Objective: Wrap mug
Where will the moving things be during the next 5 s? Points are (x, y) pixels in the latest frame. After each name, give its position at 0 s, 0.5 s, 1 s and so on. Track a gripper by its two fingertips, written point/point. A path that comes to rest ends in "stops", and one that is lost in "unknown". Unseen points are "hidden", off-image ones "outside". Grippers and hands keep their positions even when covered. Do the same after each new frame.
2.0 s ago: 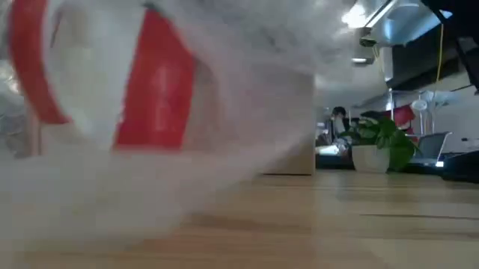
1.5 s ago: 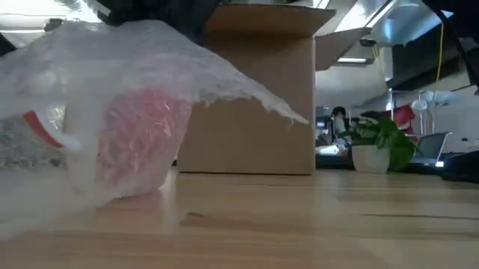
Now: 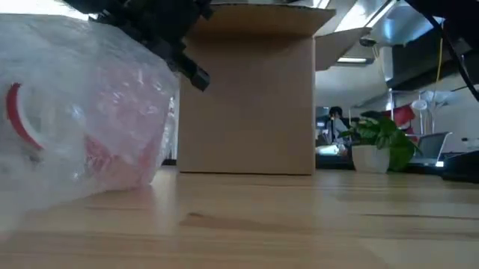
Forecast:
red mug: (105, 127) (109, 129) (113, 131) (117, 130) (123, 128) (127, 126) (129, 126) (140, 122) (148, 120) stops
clear bubble wrap: (79, 112) (83, 109) (87, 107) (91, 105) (97, 100) (97, 104) (94, 109) (116, 110) (134, 111) (134, 108) (136, 107)
left gripper: (49, 64)/(43, 69) (50, 64)/(45, 69) (52, 64)/(47, 69) (55, 61)/(49, 67) (63, 58)/(58, 64) (70, 58)/(65, 64) (76, 56)/(70, 62) (105, 37)/(80, 69) (123, 29)/(85, 76) (116, 43)/(83, 80) (114, 50)/(84, 83)
right gripper: (105, 67)/(116, 71) (112, 67)/(124, 70) (120, 66)/(131, 69) outside (111, 41)/(121, 40) (111, 49)/(122, 48) (126, 65)/(140, 67) (149, 72)/(166, 76) (158, 63)/(175, 66) (150, 34)/(164, 33) (141, 18)/(153, 16)

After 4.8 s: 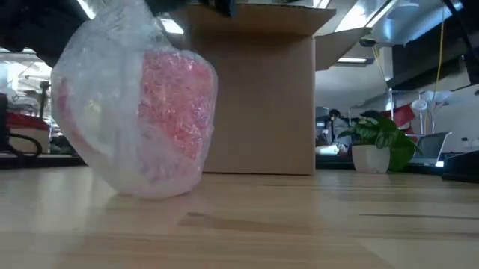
red mug: (145, 120) (148, 120) (154, 125) (149, 127) (143, 129) (138, 132) (136, 133) (136, 133) (138, 133) (139, 132) (142, 130)
clear bubble wrap: (135, 106) (139, 108) (151, 123) (142, 126) (133, 129) (123, 132) (122, 129) (118, 129) (120, 131) (127, 129) (141, 123)
left gripper: (112, 51)/(82, 82) (117, 49)/(85, 84) (112, 52)/(60, 64) (111, 60)/(54, 70) (111, 67)/(47, 76) (111, 74)/(41, 82) (106, 90)/(46, 91) (97, 72)/(30, 81) (116, 75)/(80, 82) (120, 84)/(110, 79) (101, 103)/(109, 72)
right gripper: (146, 16)/(157, 13) (135, 21)/(146, 19) (165, 81)/(181, 84) (151, 84)/(167, 87) (138, 88)/(153, 91) (124, 91)/(139, 94) (108, 60)/(120, 61) (208, 87)/(214, 87) (228, 89)/(235, 89) (248, 96)/(256, 98) (269, 111)/(278, 116)

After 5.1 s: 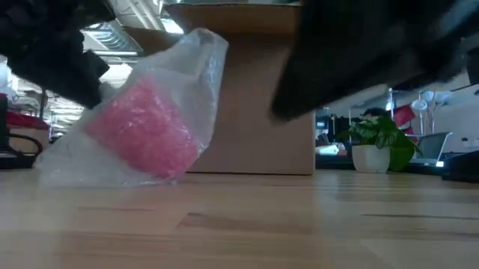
red mug: (142, 130) (172, 132) (188, 136) (191, 137) (184, 135) (168, 132) (158, 130) (160, 131) (163, 132) stops
clear bubble wrap: (144, 122) (158, 124) (174, 125) (173, 126) (161, 126) (141, 128) (133, 128) (139, 126) stops
left gripper: (97, 107)/(109, 70) (125, 79)/(128, 67) (152, 70)/(156, 65) (153, 78)/(159, 74) (147, 85)/(155, 82) (142, 87)/(149, 84) (138, 88)/(146, 85) stops
right gripper: (273, 114)/(283, 120) (338, 133)/(344, 141) (317, 164)/(321, 171) (282, 156)/(286, 162) (247, 135)/(262, 147) (212, 104)/(255, 133) (194, 70)/(254, 111) (210, 67)/(255, 93) (233, 94)/(249, 97) (236, 91)/(243, 93) (226, 88)/(235, 91)

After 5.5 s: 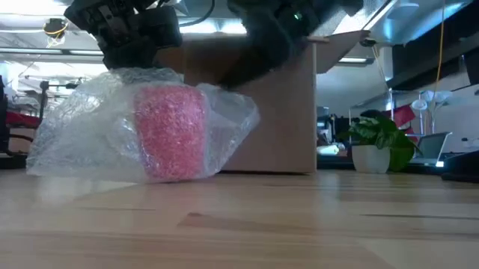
red mug: (165, 133) (165, 132) (165, 133) (166, 133) (164, 133) (158, 130) (162, 131) (165, 133) (171, 133) (176, 132) (182, 132)
clear bubble wrap: (141, 126) (140, 126) (139, 126) (140, 126) (143, 124) (147, 122) (151, 124) (155, 127) (164, 126) (174, 124) (184, 123)
left gripper: (137, 87)/(144, 84) (136, 88)/(144, 85) (136, 88)/(144, 85) (136, 88)/(144, 85) (138, 88)/(146, 85) (142, 88)/(153, 84) (134, 86)/(147, 80) (125, 84)/(142, 76) (121, 89)/(141, 77) (119, 96)/(141, 80) (116, 102)/(141, 84)
right gripper: (217, 84)/(226, 88) (231, 88)/(238, 90) (233, 94)/(240, 96) (227, 100)/(233, 103) (211, 87)/(217, 90) (180, 45)/(187, 49) (181, 62)/(191, 67) (183, 80)/(195, 85) (185, 89)/(199, 92) (188, 95)/(202, 96) (191, 101)/(206, 101)

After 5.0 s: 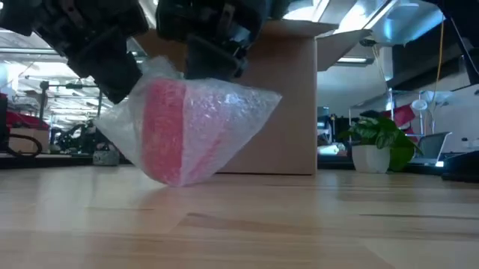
red mug: (182, 132) (194, 131) (206, 130) (211, 130) (210, 130) (210, 131) (210, 131) (206, 130) (196, 129) (186, 127) (186, 127)
clear bubble wrap: (184, 123) (193, 124) (202, 125) (204, 124) (204, 122) (204, 122) (205, 126) (201, 127) (192, 126) (182, 126) (182, 126)
left gripper: (116, 102)/(141, 84) (120, 111)/(146, 95) (124, 120)/(151, 106) (116, 113)/(143, 100) (105, 103)/(122, 84) (101, 100)/(99, 77) (102, 109)/(80, 101) (107, 105)/(72, 111) (116, 82)/(79, 99) (124, 58)/(86, 87) (128, 59)/(88, 89)
right gripper: (191, 101)/(206, 101) (203, 97)/(217, 97) (216, 93)/(229, 93) (213, 75)/(233, 76) (203, 67)/(227, 70) (198, 75)/(221, 78) (197, 101)/(223, 97) (192, 115)/(221, 107) (180, 113)/(211, 105) (169, 110)/(201, 103) (171, 110)/(202, 103)

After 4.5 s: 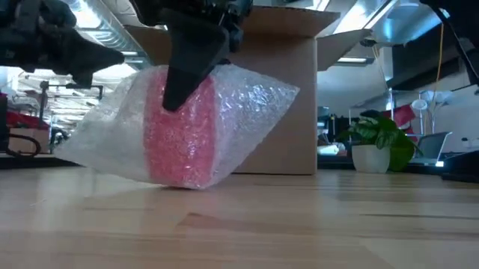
red mug: (186, 127) (186, 127) (170, 91) (153, 55) (172, 29) (216, 9) hidden hidden hidden hidden hidden
clear bubble wrap: (182, 126) (182, 126) (168, 88) (153, 51) (173, 25) (216, 8) hidden hidden hidden hidden hidden
right gripper: (169, 110)/(201, 103) (171, 110)/(202, 103) (157, 65)/(188, 60) (142, 20)/(174, 17) outside outside outside (239, 78)/(258, 78) (234, 112)/(259, 112) (229, 108)/(262, 108) (232, 88)/(262, 88)

